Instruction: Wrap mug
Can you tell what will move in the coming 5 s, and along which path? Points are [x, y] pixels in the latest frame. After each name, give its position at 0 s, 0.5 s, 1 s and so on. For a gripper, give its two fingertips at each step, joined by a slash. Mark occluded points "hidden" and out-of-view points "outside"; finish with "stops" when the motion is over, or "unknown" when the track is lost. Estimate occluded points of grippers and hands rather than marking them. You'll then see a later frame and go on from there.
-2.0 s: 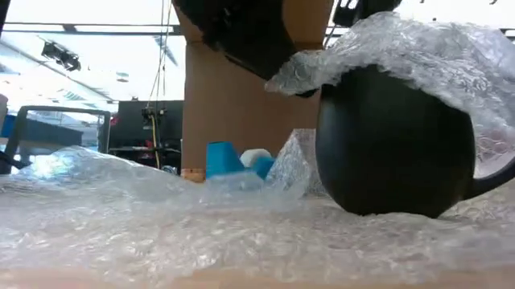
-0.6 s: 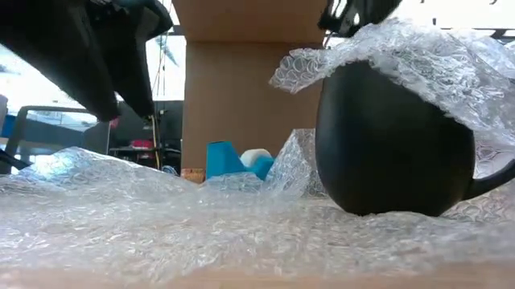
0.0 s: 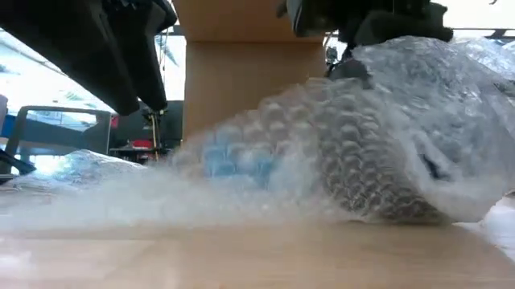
black mug: [398, 136] [398, 136] [398, 136] [398, 136] [400, 136] [398, 136] [403, 135] [409, 135] stops
bubble wrap sheet: [314, 153] [306, 159] [307, 159] [299, 162] [302, 159] stops
left gripper: [129, 114]/[163, 110] [216, 80]/[222, 73] [228, 72]/[236, 65] [230, 72]/[238, 64] [234, 69]/[241, 61] [242, 88]/[250, 80] [281, 113]/[293, 101] [329, 138]/[344, 122] [333, 144]/[347, 129] [326, 146]/[337, 133] [318, 146]/[328, 135]
right gripper: [386, 153]/[396, 153] [388, 100]/[398, 100] [385, 120]/[394, 120] [385, 110]/[394, 110] [389, 134]/[399, 134] [379, 86]/[389, 86] [384, 100]/[394, 100] [394, 134]/[404, 134] [396, 121]/[406, 121] [397, 96]/[407, 96] [398, 79]/[407, 79]

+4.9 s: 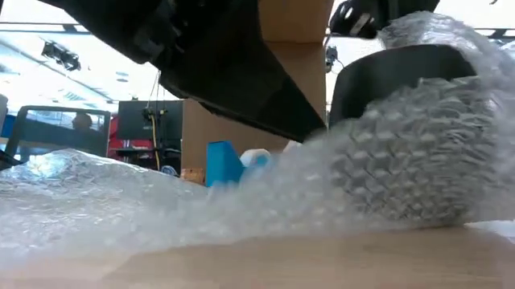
black mug: [410, 135] [410, 135] [411, 135] [412, 135] [413, 135] [415, 135] [417, 135] [419, 135] [420, 135] stops
bubble wrap sheet: [302, 160] [307, 158] [312, 156] [306, 159] [302, 162] [304, 162] [308, 160] [312, 158] [316, 156] [312, 157] [290, 159]
left gripper: [320, 147]/[330, 136] [308, 142]/[320, 128] [296, 136]/[310, 119] [335, 118]/[347, 96] [369, 97]/[383, 70] [387, 93]/[400, 66] [380, 34]/[389, 23] [263, 70]/[289, 63] [124, 171]/[167, 155] [148, 187]/[178, 159] [150, 135]/[183, 118]
right gripper: [398, 76]/[407, 76] [399, 90]/[409, 90] [401, 104]/[410, 104] [406, 91]/[416, 91] [408, 83]/[418, 83] [403, 104]/[412, 104] [410, 100]/[420, 100] [416, 112]/[426, 112] [419, 132]/[429, 132] [421, 125]/[431, 125] [425, 106]/[435, 106]

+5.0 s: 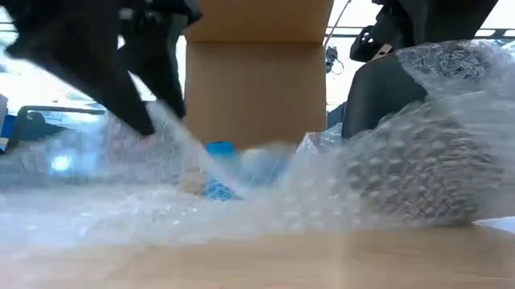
black mug: [423, 136] [422, 136] [419, 136] [419, 136] [419, 136] [419, 136] [415, 136] [410, 137] stops
bubble wrap sheet: [290, 159] [290, 162] [274, 157] [295, 142] [316, 127] [338, 112] [312, 118] [249, 131] stops
left gripper: [150, 135]/[183, 118] [155, 173]/[188, 149] [167, 135]/[173, 124] [185, 106]/[191, 97] [204, 77]/[209, 69] [223, 48]/[227, 42] [194, 32]/[201, 26] [163, 31]/[173, 22] outside [58, 66]/[87, 44] [31, 75]/[73, 60]
right gripper: [425, 106]/[435, 106] [423, 100]/[433, 100] [383, 36]/[391, 35] [347, 31]/[355, 32] [311, 25]/[318, 28] [275, 20]/[282, 24] [280, 43]/[286, 46] [286, 52]/[291, 56] [291, 58]/[296, 62] stops

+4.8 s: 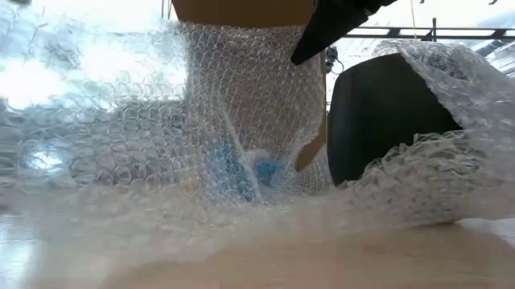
black mug: [410, 137] [410, 137] [410, 137] [410, 137] [416, 134] [425, 130] [425, 131] [416, 133] [415, 134] [414, 134] [410, 135]
bubble wrap sheet: [245, 132] [248, 134] [288, 120] [348, 108] [391, 104] [412, 103] [412, 104] [407, 108] [406, 114] [404, 119] [399, 119]
left gripper: [36, 68]/[76, 63] [24, 86]/[68, 56] [99, 55]/[122, 35] outside [430, 18]/[447, 10] [479, 19]/[491, 10] [492, 20]/[503, 12] [479, 28]/[489, 19] [455, 46]/[465, 37] [430, 64]/[441, 55] outside
right gripper: [291, 60]/[296, 64] [290, 62]/[296, 66] [298, 47]/[303, 51] outside outside outside outside outside outside [396, 52]/[406, 55] [378, 66]/[388, 68]

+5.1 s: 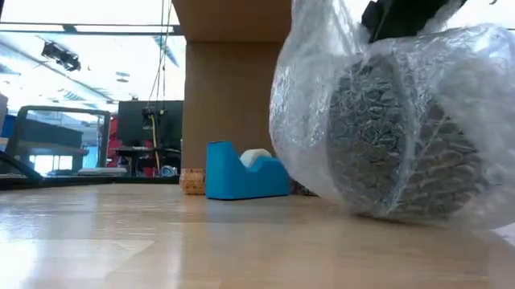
black mug: [409, 136] [418, 132] [439, 133] [459, 133] stops
bubble wrap sheet: [398, 119] [402, 119] [422, 122] [443, 124] [442, 128] [442, 130] [443, 131] stops
left gripper: outside outside outside [386, 12]/[390, 0] [423, 51]/[443, 32] [432, 54]/[466, 37] [435, 53]/[472, 35] outside [299, 18]/[306, 8] [292, 14]/[300, 5] [286, 14]/[294, 5]
right gripper: [374, 68]/[385, 71] [402, 80]/[414, 80] [424, 104]/[435, 104] [447, 128]/[457, 128] [441, 84]/[451, 84] outside outside [453, 124]/[463, 124] [468, 42]/[478, 42] [451, 136]/[460, 136] [448, 138]/[457, 138]

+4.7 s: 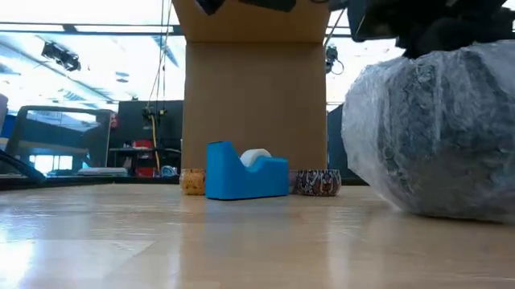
left gripper: [288, 10]/[295, 2] [285, 16]/[293, 7] [282, 22]/[290, 12] [280, 25]/[288, 14] [277, 28]/[285, 17] [275, 31]/[283, 21] stops
right gripper: [451, 136]/[460, 136] [446, 140]/[455, 140] [441, 143]/[450, 143] [418, 97]/[427, 96] [420, 113]/[430, 112] [436, 64]/[445, 64] [449, 102]/[458, 102] [453, 102]/[463, 102] [436, 58]/[445, 58] [427, 115]/[436, 115] [429, 125]/[439, 125]

